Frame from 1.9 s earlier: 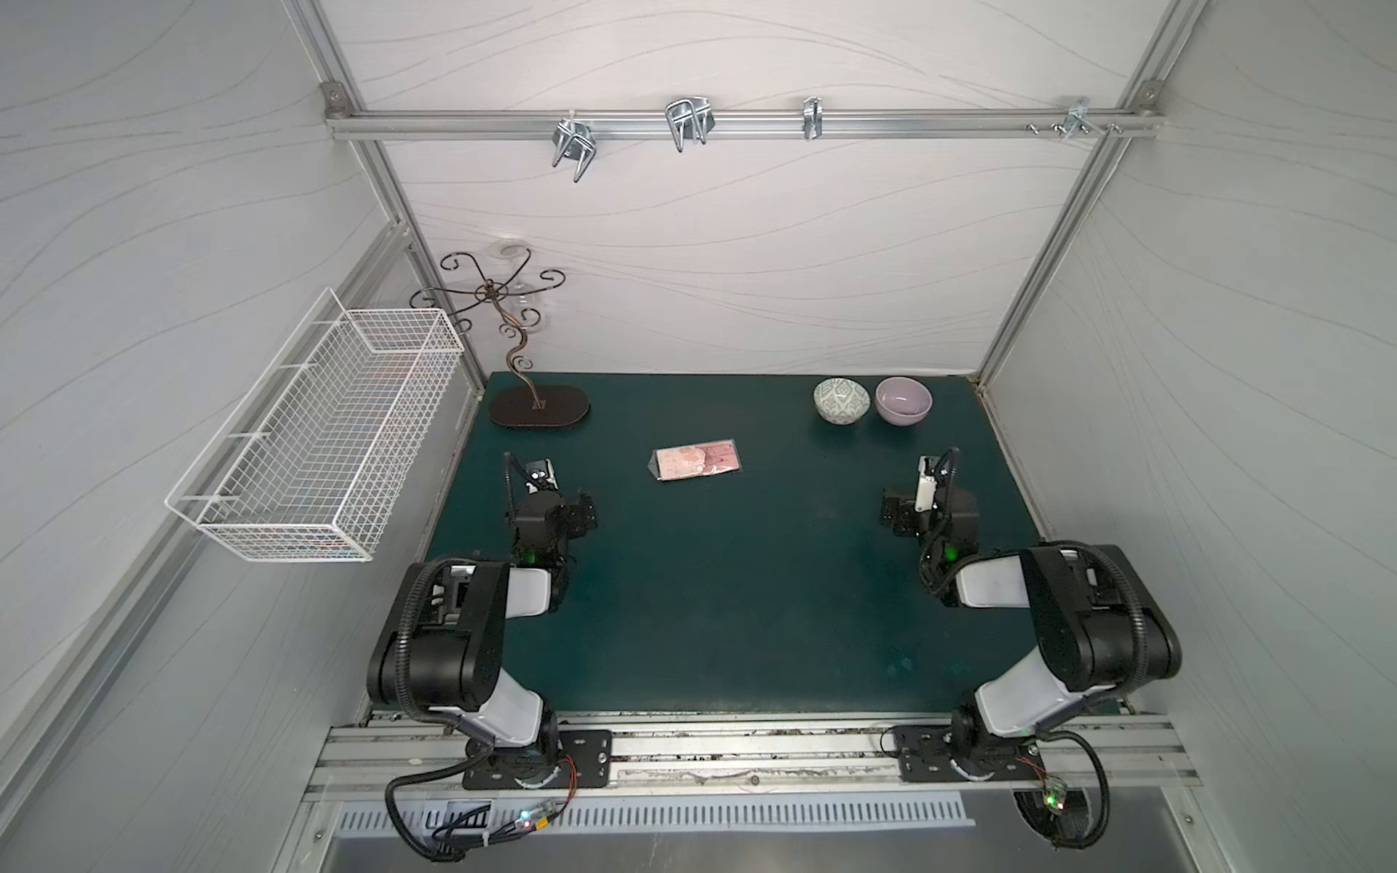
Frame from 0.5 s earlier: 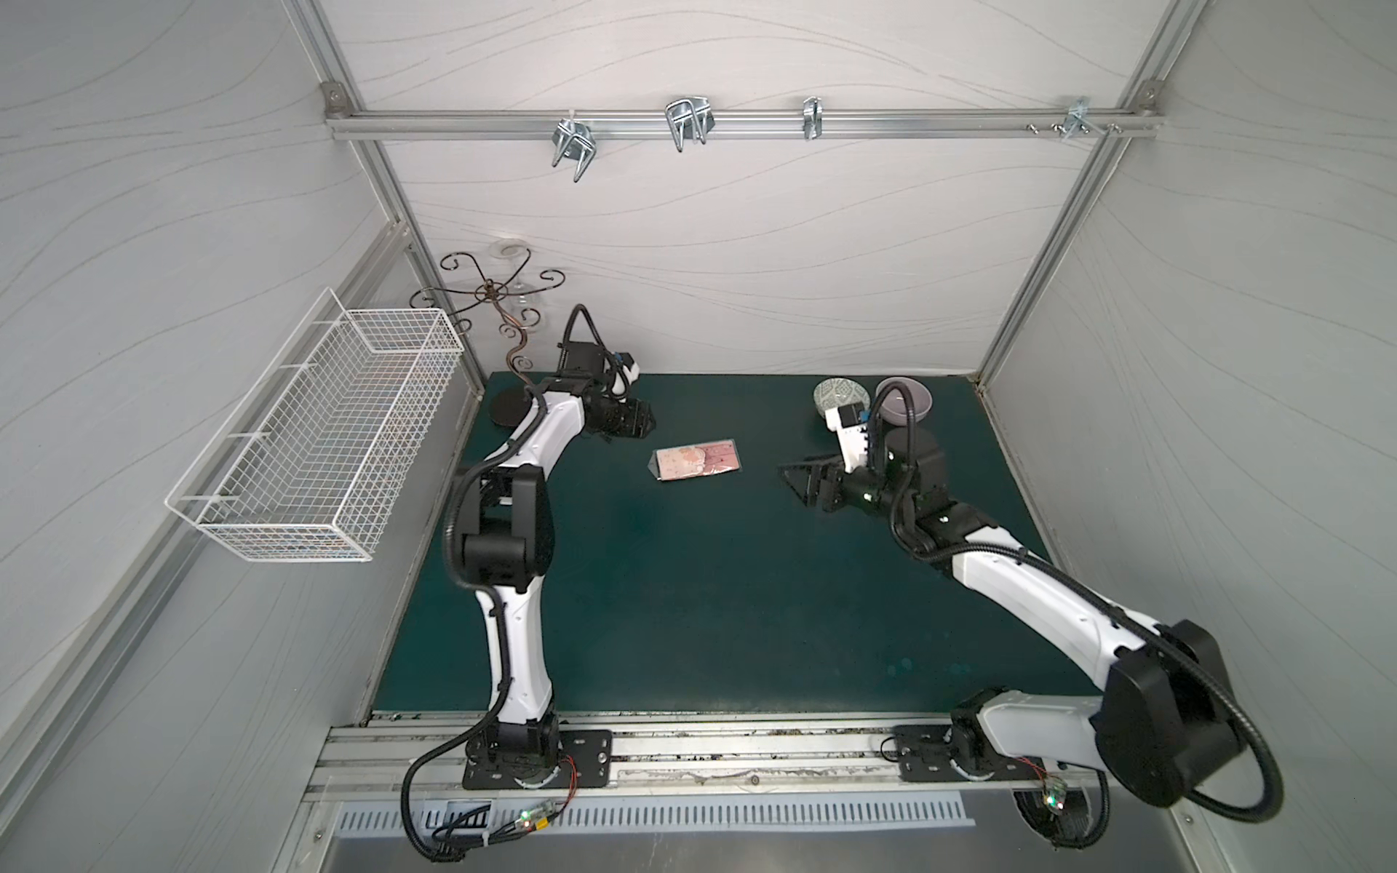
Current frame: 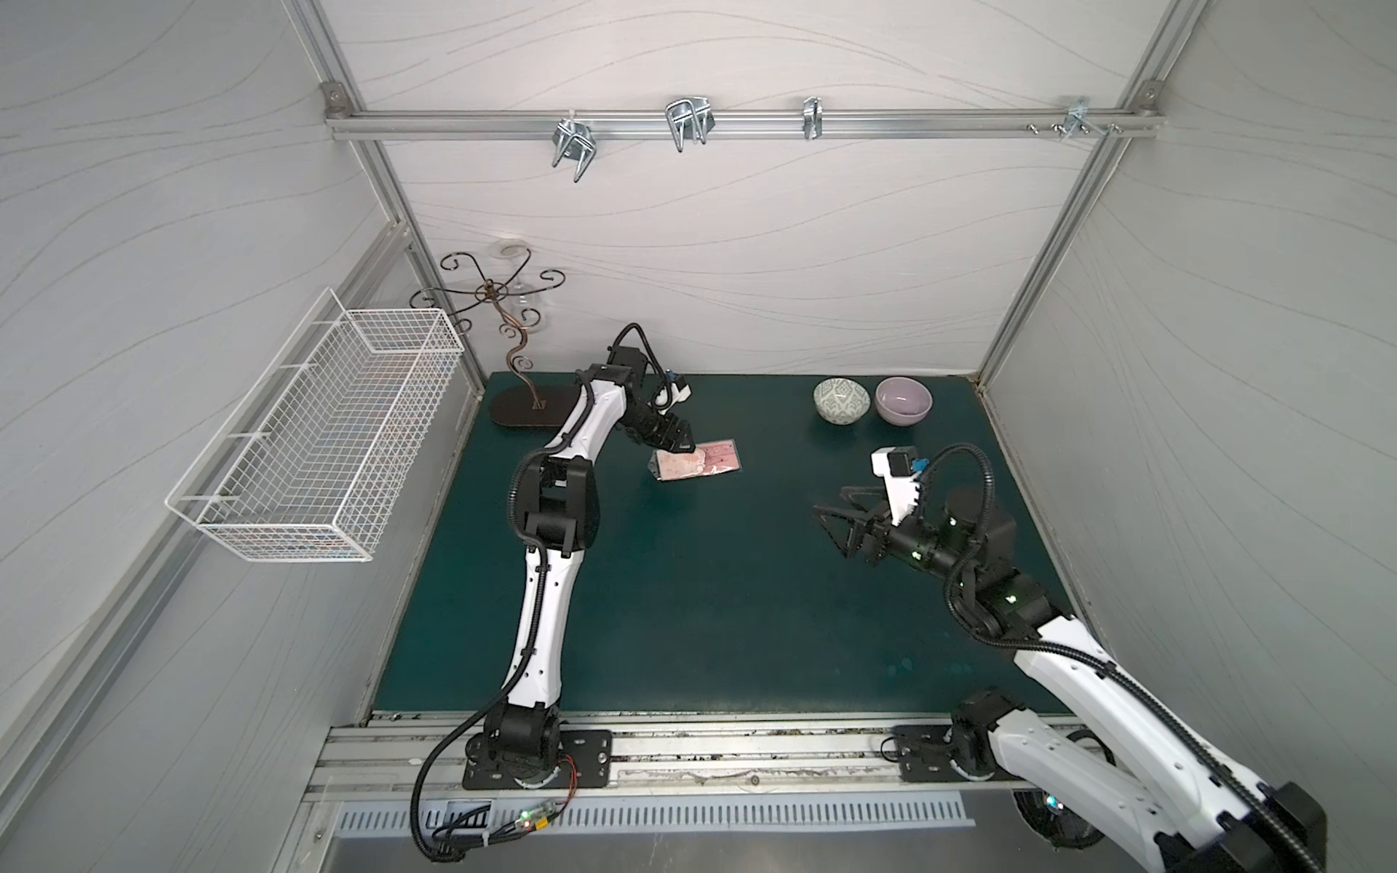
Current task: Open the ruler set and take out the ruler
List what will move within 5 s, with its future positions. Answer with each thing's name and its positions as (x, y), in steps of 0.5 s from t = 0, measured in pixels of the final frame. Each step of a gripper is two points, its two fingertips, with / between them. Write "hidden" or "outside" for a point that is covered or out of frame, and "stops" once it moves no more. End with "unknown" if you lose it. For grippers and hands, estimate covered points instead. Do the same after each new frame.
pink ruler set in clear pouch: (694, 461) (694, 461) (694, 461) (694, 461) (722, 485) (734, 498) stops
left gripper: (694, 441)/(683, 452) (700, 463)/(691, 470) (698, 439)/(691, 447) (700, 424)/(694, 433) (717, 479)/(708, 490) (718, 493)/(709, 504) (716, 477)/(709, 485) stops
right gripper: (812, 506)/(825, 526) (812, 508)/(825, 526) (816, 509)/(828, 526) (824, 507)/(846, 500) (817, 503)/(834, 508) (774, 484)/(786, 498) (742, 488)/(754, 502) (734, 497)/(746, 512) (740, 489)/(753, 506) (753, 485)/(764, 500) (740, 478)/(747, 487)

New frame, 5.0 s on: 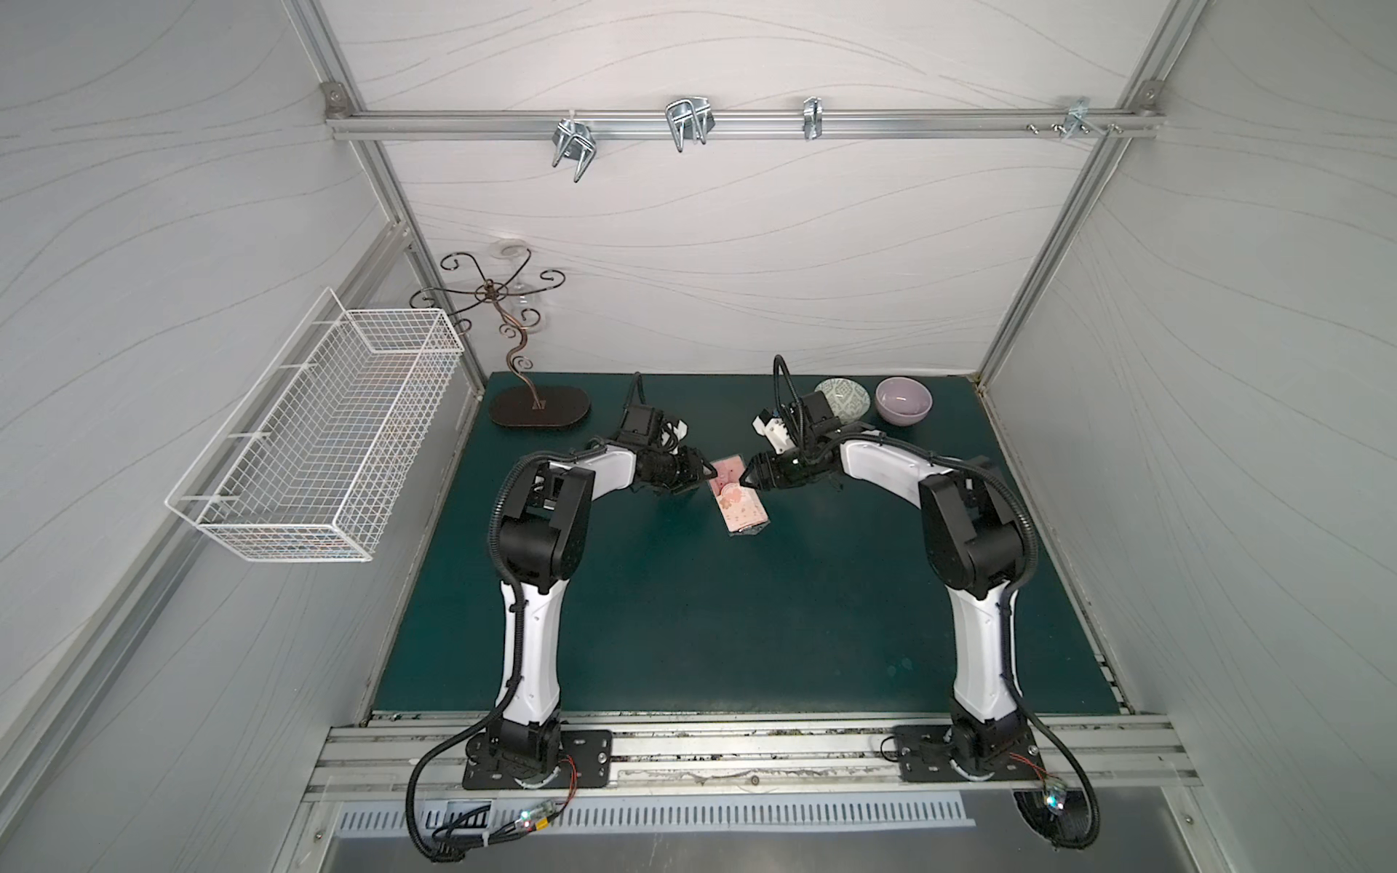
pink ruler set in clear pouch: (738, 495) (736, 495) (738, 490) (742, 480) (738, 477) (729, 481) (729, 479) stops
left gripper: (718, 471)/(712, 478) (724, 468)/(718, 476) (695, 468)/(689, 480) (680, 451)/(671, 464) (700, 440)/(691, 455) (725, 451)/(719, 467) (730, 450)/(725, 460) stops
right gripper: (740, 478)/(747, 487) (738, 481)/(743, 488) (742, 477)/(746, 484) (749, 467)/(753, 474) (747, 465)/(751, 471) (737, 470)/(742, 477) (736, 467)/(742, 475) (740, 482)/(752, 475) (738, 525)/(758, 496) (739, 495)/(752, 489) (741, 475)/(749, 482)

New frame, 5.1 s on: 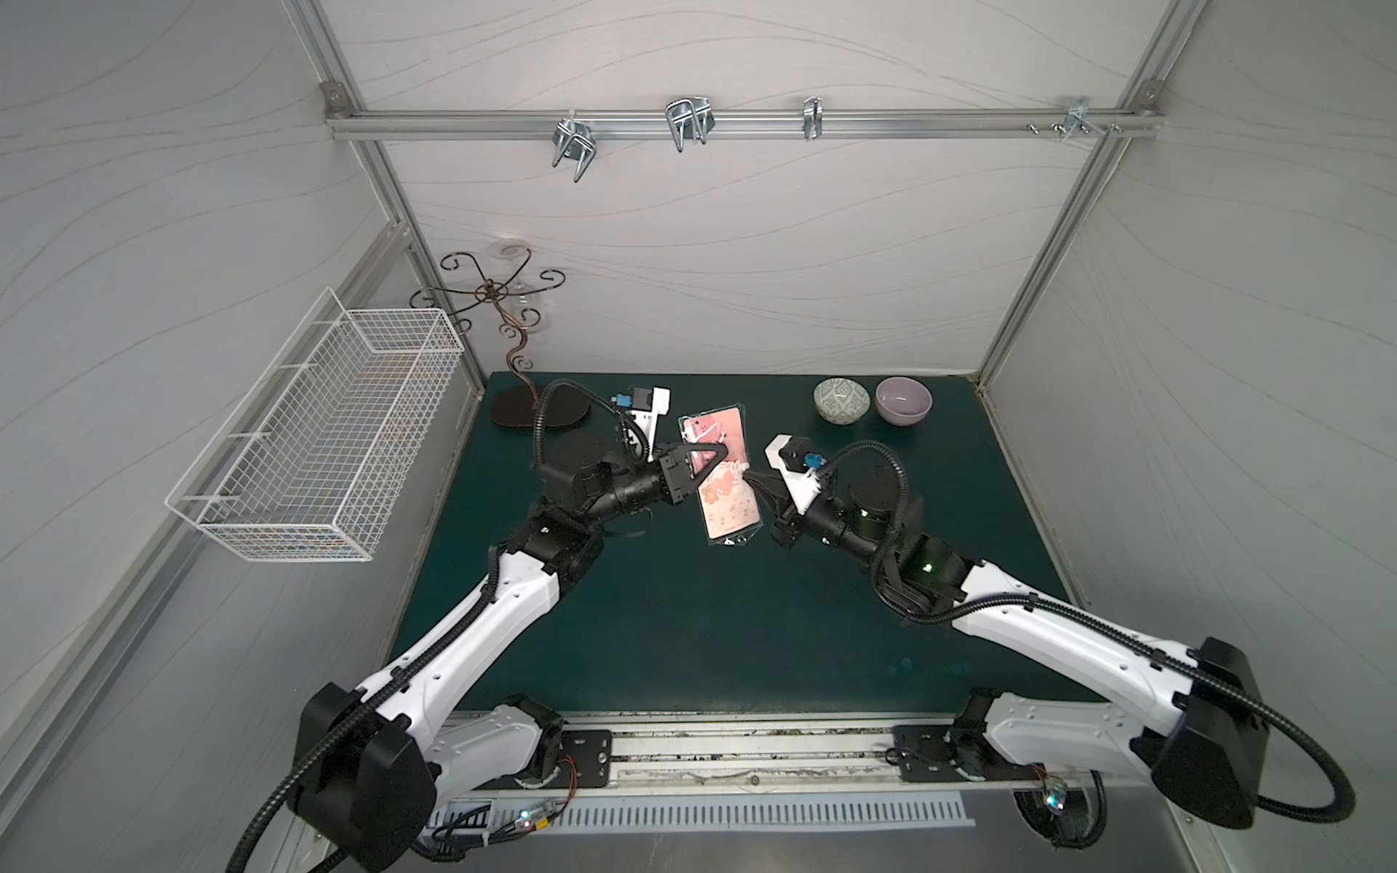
right gripper: (742, 474)/(749, 480) (777, 454)/(784, 465) (747, 515)/(764, 489) (736, 495)/(749, 482) (744, 471)/(751, 478) (755, 472)/(762, 479) (765, 476)/(774, 478) (735, 506)/(749, 483) (734, 483)/(742, 473) (733, 474)/(740, 471) (746, 481)/(753, 475)

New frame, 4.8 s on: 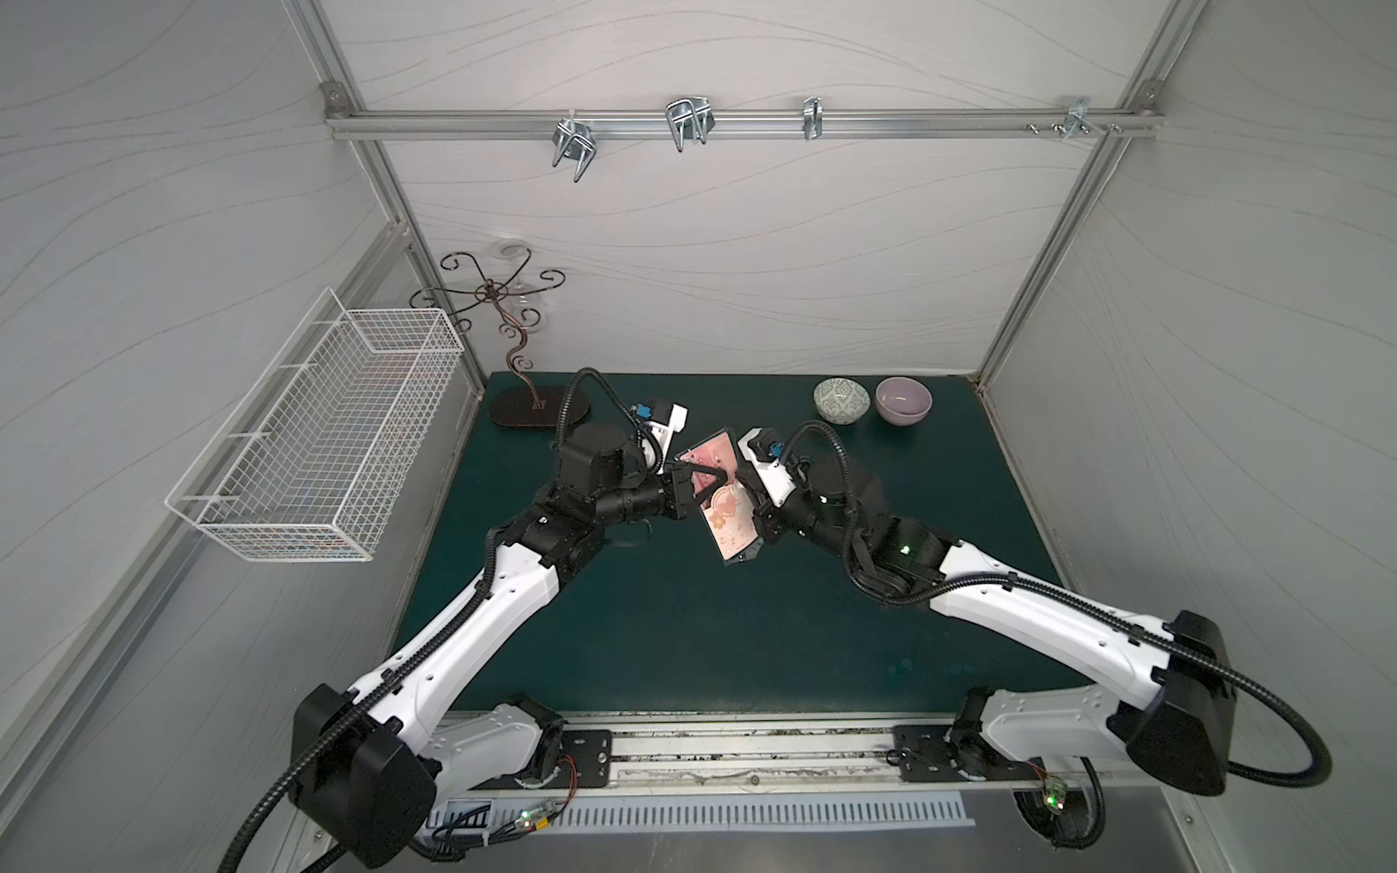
right gripper: (736, 474)/(742, 471) (762, 493)/(768, 480) (747, 505)/(756, 498) (735, 512)/(745, 509) (730, 497)/(739, 495) (727, 494)/(735, 494) (728, 493)/(735, 493) (728, 491)/(734, 491) (754, 486)/(761, 490) (766, 511)/(782, 496) (765, 509)/(781, 487)

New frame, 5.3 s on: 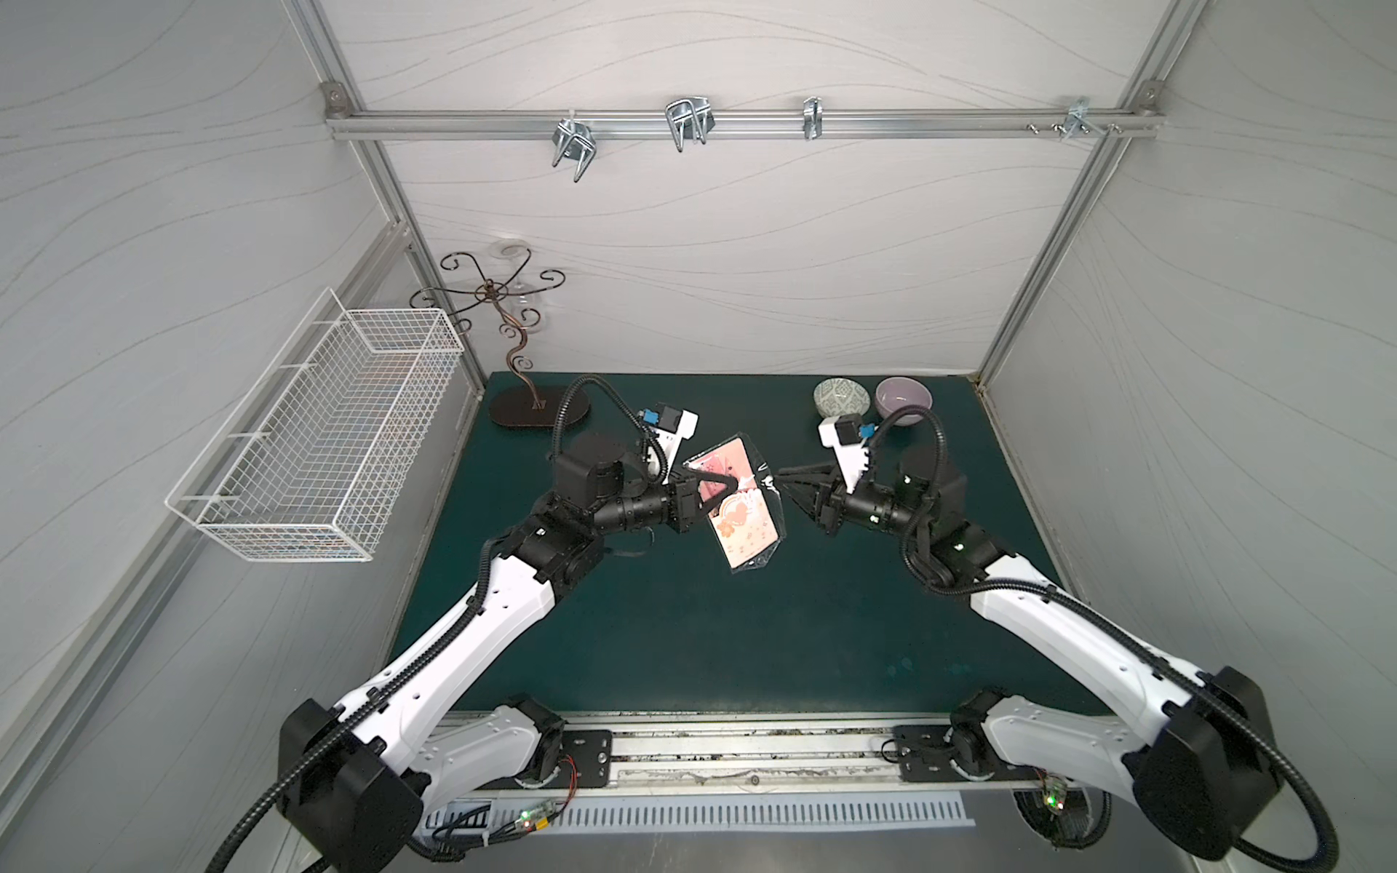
pink ruler set in clear pouch: (736, 504) (736, 506) (736, 504) (738, 504) (743, 503) (765, 514) (778, 539) stops
left gripper: (738, 480)/(733, 487) (740, 482)/(736, 489) (740, 482)/(736, 489) (740, 482)/(736, 488) (738, 481)/(734, 489) (735, 493)/(734, 505) (762, 528)/(758, 537) (768, 525)/(762, 536) (778, 528)/(773, 540) stops
right gripper: (771, 480)/(777, 471) (764, 495)/(768, 485) (753, 505)/(763, 485) (763, 485)/(767, 476) (771, 490)/(773, 481) (788, 511)/(792, 500) (788, 539)/(790, 530) (788, 537)/(790, 528) stops

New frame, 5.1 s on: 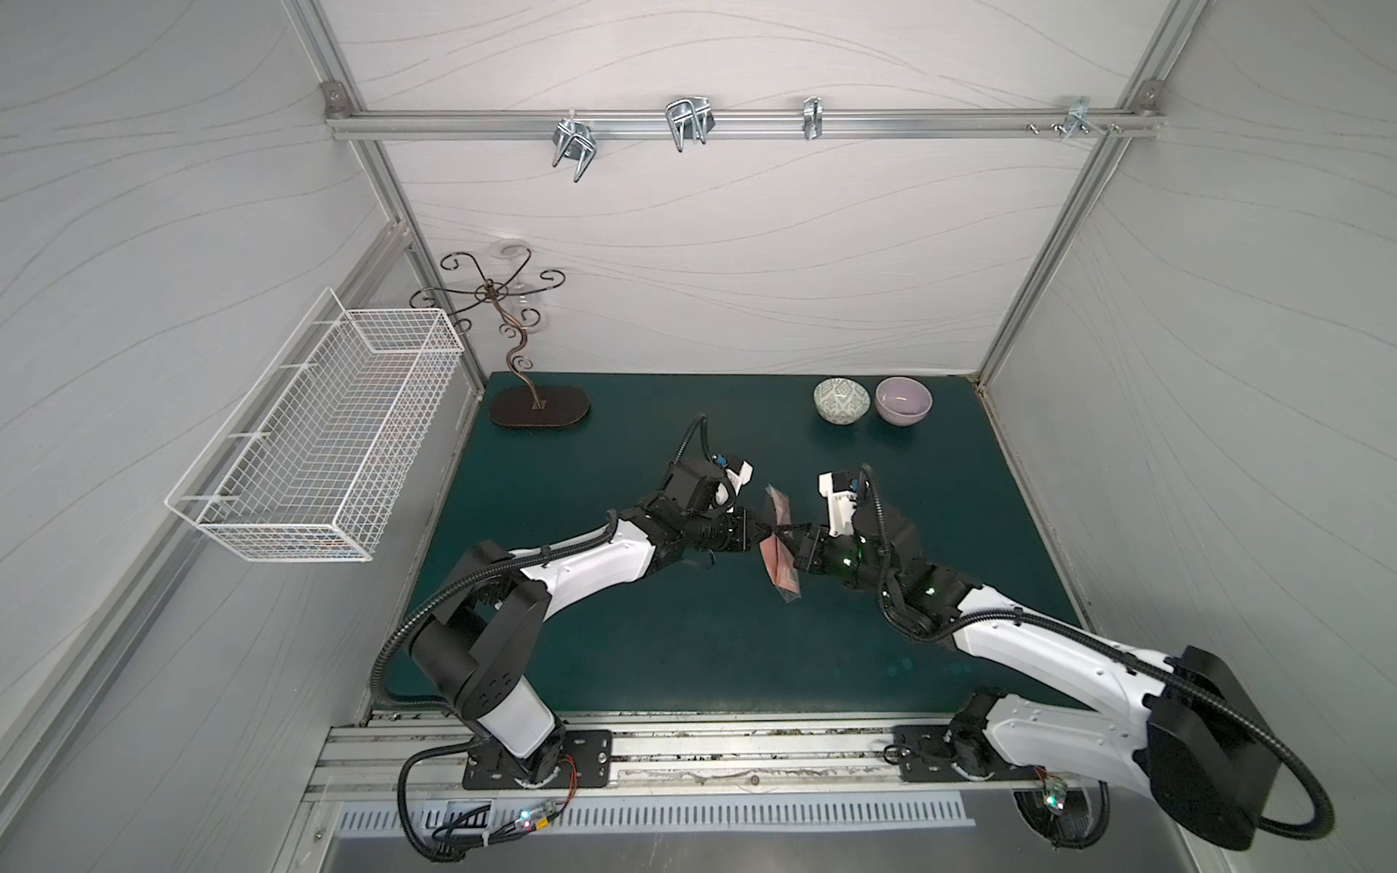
pink ruler set in clear pouch: (779, 543) (727, 541) (694, 575) stops
left gripper: (781, 528)/(777, 535) (727, 535)/(720, 543) (700, 568)/(691, 572) (697, 569)/(688, 574) (698, 568)/(690, 572) (698, 570)/(689, 574) (696, 572)/(686, 577) stops
right gripper: (777, 533)/(781, 526) (751, 537)/(757, 526) (728, 547)/(734, 540) (743, 524)/(750, 518) (721, 556)/(726, 548) (714, 569)/(720, 558) (713, 567)/(719, 556) (712, 565)/(717, 554) (713, 563)/(717, 552) (718, 561)/(723, 551) (723, 560)/(729, 551)

